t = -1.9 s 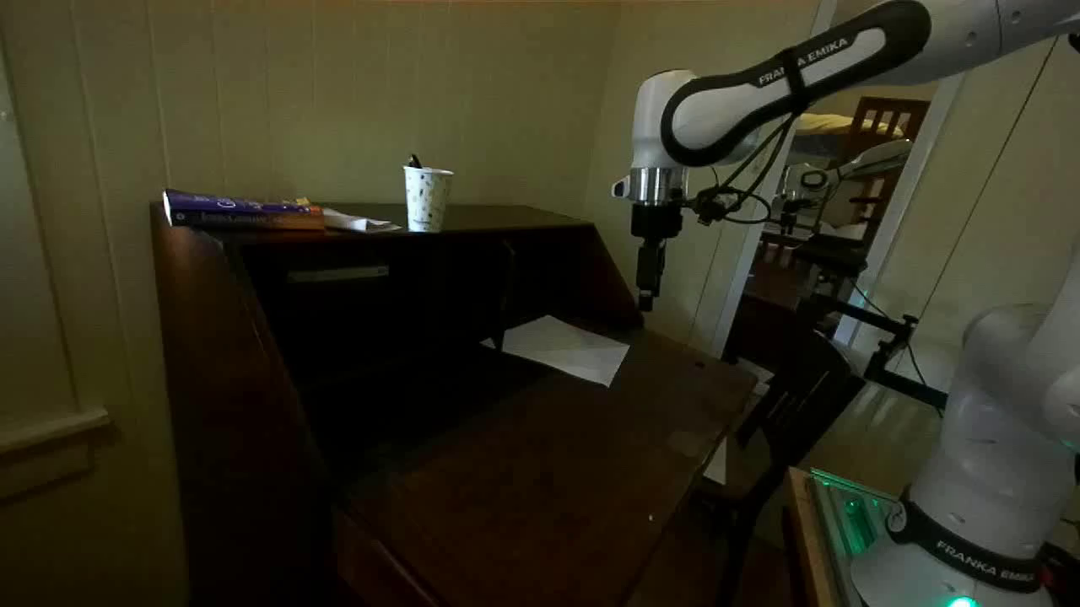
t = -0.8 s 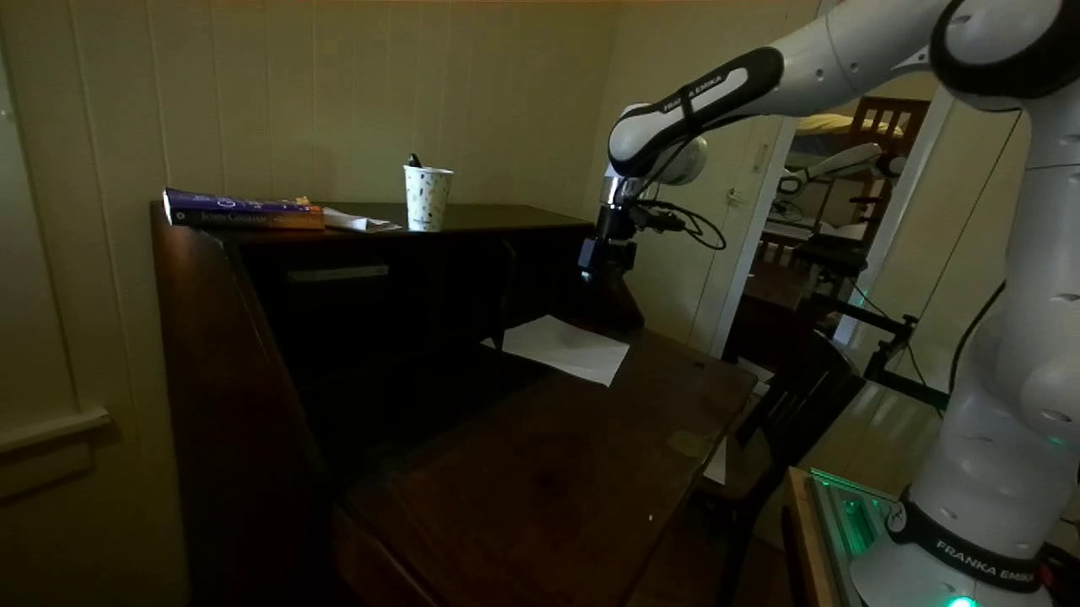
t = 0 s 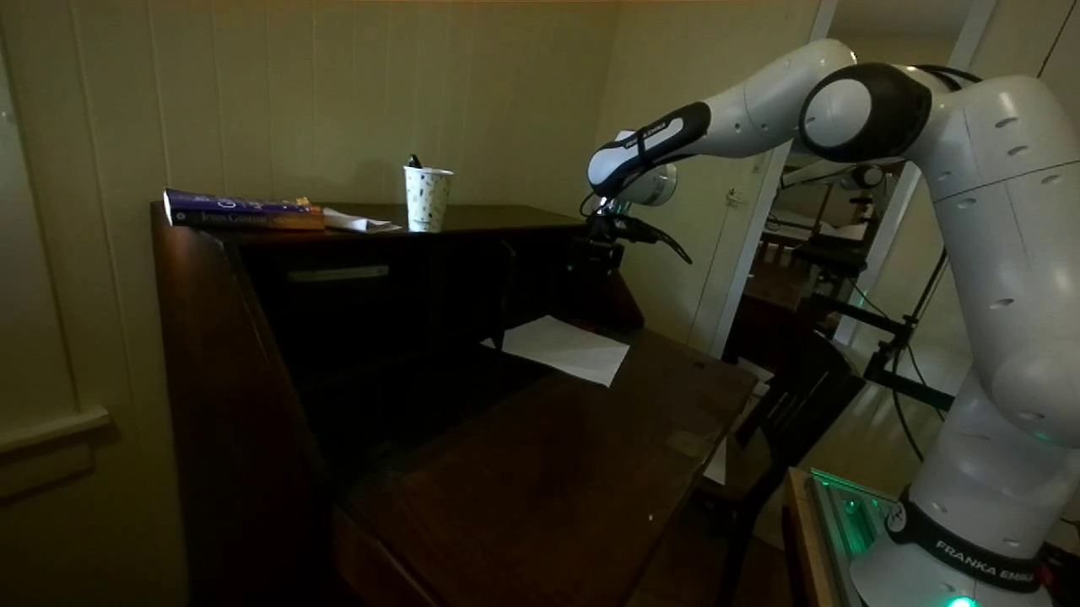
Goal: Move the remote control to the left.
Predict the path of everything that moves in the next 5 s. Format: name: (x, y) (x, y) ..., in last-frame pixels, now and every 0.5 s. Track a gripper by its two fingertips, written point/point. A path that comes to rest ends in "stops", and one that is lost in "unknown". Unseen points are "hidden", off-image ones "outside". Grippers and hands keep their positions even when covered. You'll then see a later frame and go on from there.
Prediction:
gripper: (600, 282)/(570, 280) (594, 279)/(569, 274) (602, 282)/(593, 279) (602, 293)/(602, 293) (600, 300)/(599, 300) (601, 301)/(601, 301) (602, 302)/(602, 301) (604, 307)/(604, 307) (619, 313)/(618, 313) (597, 293)/(596, 293) (593, 302)/(593, 302)

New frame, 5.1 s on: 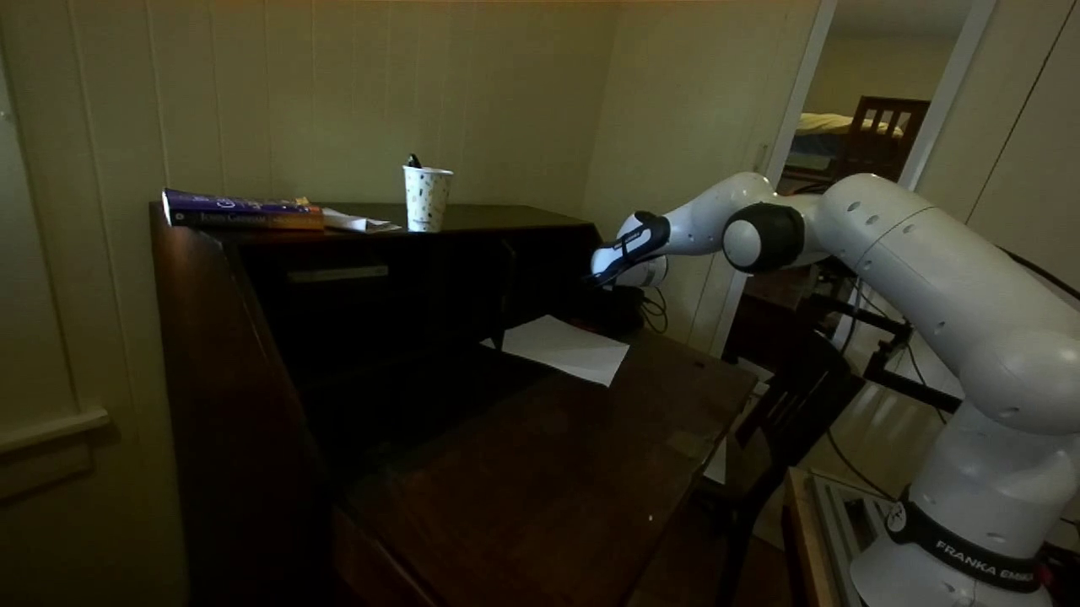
black remote control: (602, 320) (603, 321) (605, 323) (609, 327) (609, 327) (609, 327) (609, 327) (609, 327) (609, 327) (609, 327) (624, 310)
gripper: (593, 304)/(593, 303) (597, 311)/(597, 311) (620, 314)/(620, 314) (636, 323)/(636, 323) (637, 327)/(633, 327) (651, 303)/(630, 298) (643, 320)/(611, 311) (636, 333)/(605, 324) (633, 337)/(609, 330) (630, 336)/(610, 330) (643, 315)/(623, 312)

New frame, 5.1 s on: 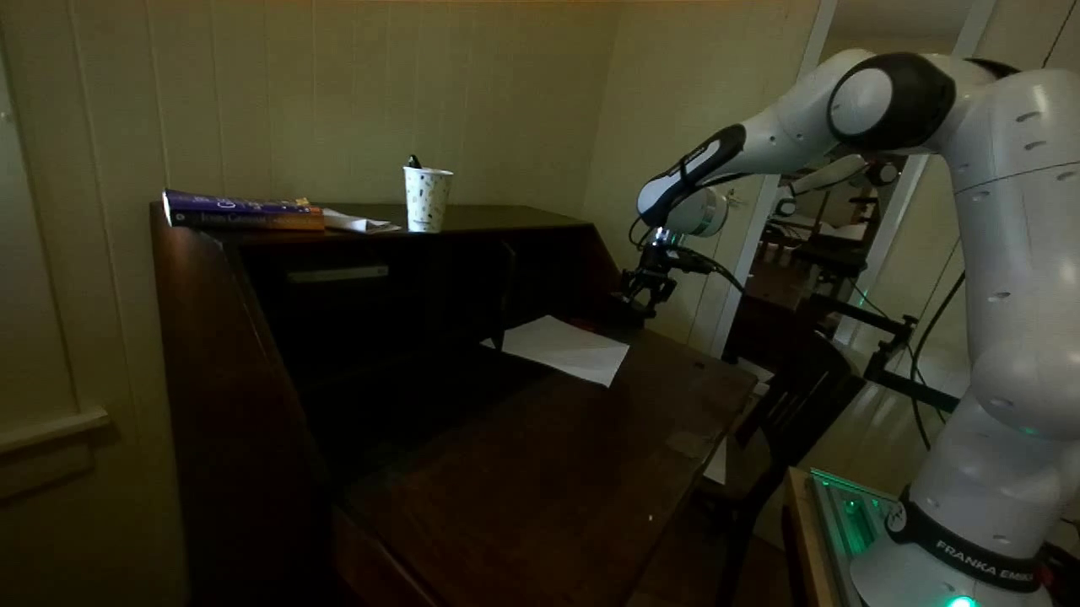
black remote control: (626, 307) (647, 312) (644, 317) (606, 329) (576, 347) (567, 368) (562, 378) (555, 388) stops
gripper: (647, 314)/(627, 311) (668, 320)/(653, 320) (668, 324)/(655, 324) (623, 332)/(615, 339) (595, 345)/(596, 356) (580, 364)/(592, 377) (566, 376)/(586, 386) (561, 379)/(581, 390) (554, 367)/(582, 383) (593, 289)/(610, 304) (660, 233)/(668, 245)

